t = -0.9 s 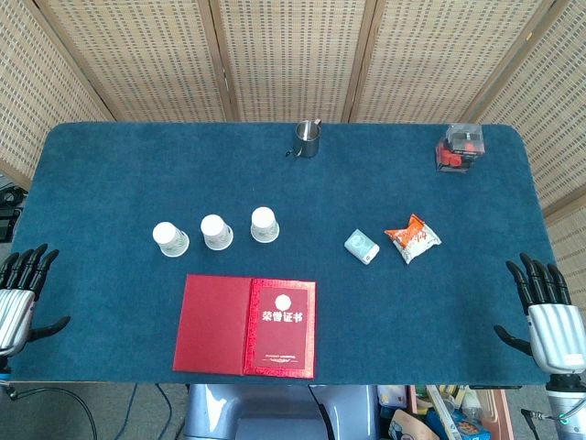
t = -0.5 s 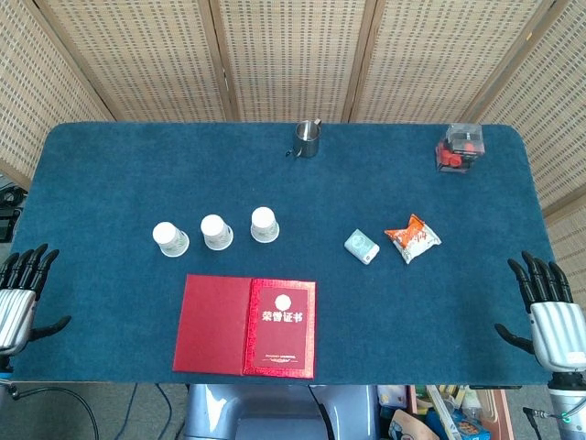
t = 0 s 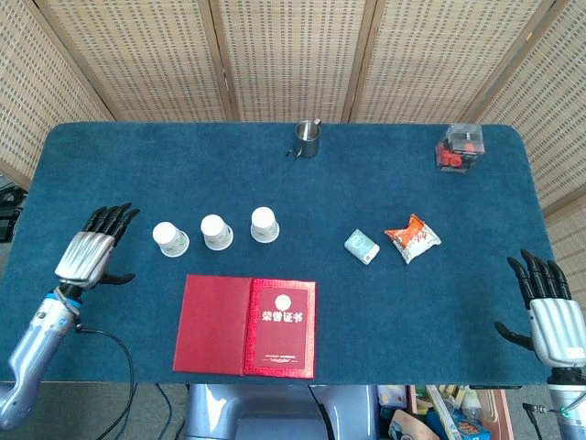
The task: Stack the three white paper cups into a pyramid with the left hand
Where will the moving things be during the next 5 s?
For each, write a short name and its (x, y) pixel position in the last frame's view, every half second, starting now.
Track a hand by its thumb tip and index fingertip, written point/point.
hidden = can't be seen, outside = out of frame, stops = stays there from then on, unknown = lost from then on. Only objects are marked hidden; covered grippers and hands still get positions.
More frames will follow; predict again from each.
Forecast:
white paper cup: (216, 232) (216, 232) (217, 232) (214, 235) (202, 238) (195, 242) stops
left robot hand: (135, 275)/(139, 210) (196, 253)/(207, 194) (218, 244)/(226, 207) (215, 246)/(222, 214) (203, 250)/(207, 220) (197, 253)/(202, 224) (195, 256)/(207, 203) (225, 246)/(241, 186) (253, 240)/(270, 184) (264, 240)/(273, 208) (270, 236)/(274, 208)
right robot hand: (494, 324)/(508, 258) (501, 320)/(517, 254) (504, 318)/(522, 251) (503, 319)/(521, 252) (500, 320)/(517, 254) (500, 320)/(517, 254) (500, 321)/(517, 255) (501, 319)/(518, 253) (509, 314)/(528, 249) (516, 312)/(538, 247) (515, 313)/(537, 247)

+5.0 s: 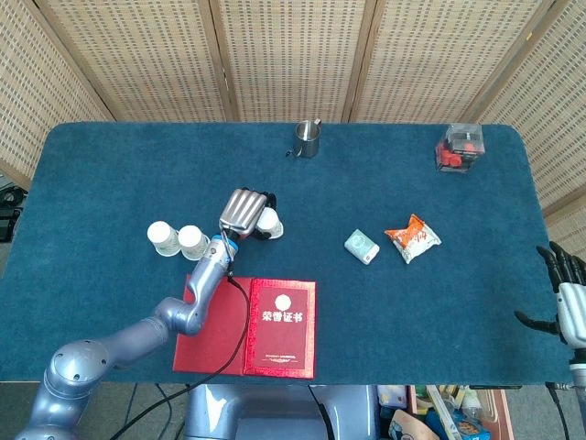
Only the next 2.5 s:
white paper cup: (268, 223) (229, 211) (163, 221) (160, 224) (171, 226) (170, 226)
left robot hand: (270, 236)/(274, 208) (232, 225)/(234, 195) (167, 235)/(166, 205) (164, 236)/(163, 208) (173, 241)/(176, 212) (146, 234)/(141, 176)
right robot hand: (515, 313)/(537, 247) (503, 318)/(519, 252) (497, 320)/(512, 254) stops

